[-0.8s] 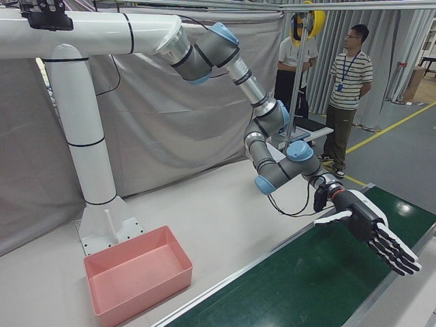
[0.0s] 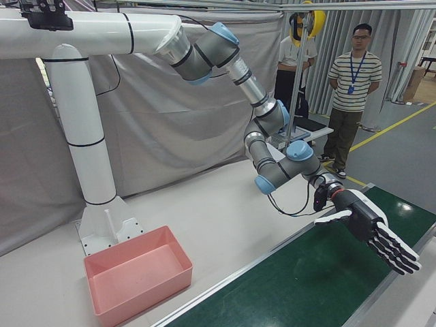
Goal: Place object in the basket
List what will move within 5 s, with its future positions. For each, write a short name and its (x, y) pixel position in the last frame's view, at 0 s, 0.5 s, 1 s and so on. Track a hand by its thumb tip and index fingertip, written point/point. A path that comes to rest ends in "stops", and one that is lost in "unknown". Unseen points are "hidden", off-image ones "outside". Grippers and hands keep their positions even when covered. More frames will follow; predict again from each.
yellow-capped drink bottle: hidden hidden hidden hidden hidden hidden hidden (176, 325) (192, 322) (230, 312) (249, 305)
five-fingered robot hand: (315, 221)/(419, 258) (314, 220)/(418, 258) (314, 219)/(418, 258) (307, 224)/(409, 265) (298, 230)/(399, 273) (288, 235)/(389, 281) (279, 243)/(381, 293) (279, 259)/(379, 316) (278, 255)/(382, 312) (266, 258)/(369, 319) (262, 258)/(361, 321)

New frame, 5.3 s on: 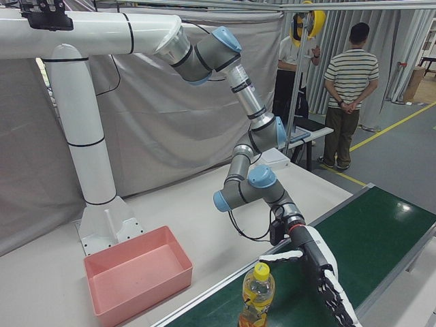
yellow-capped drink bottle: (257, 301) (269, 281) (282, 261) (292, 243) (278, 234) (229, 227) (180, 220) (152, 216) (144, 216) (135, 231) (127, 257)
five-fingered robot hand: (260, 258)/(357, 322) (265, 252)/(337, 295) (270, 247)/(317, 268) (274, 242)/(299, 243) (260, 232)/(284, 234) (214, 222)/(228, 233) (169, 212)/(172, 232) (142, 206)/(140, 231) (133, 202)/(131, 231) (128, 201)/(127, 237) (126, 201)/(127, 248)

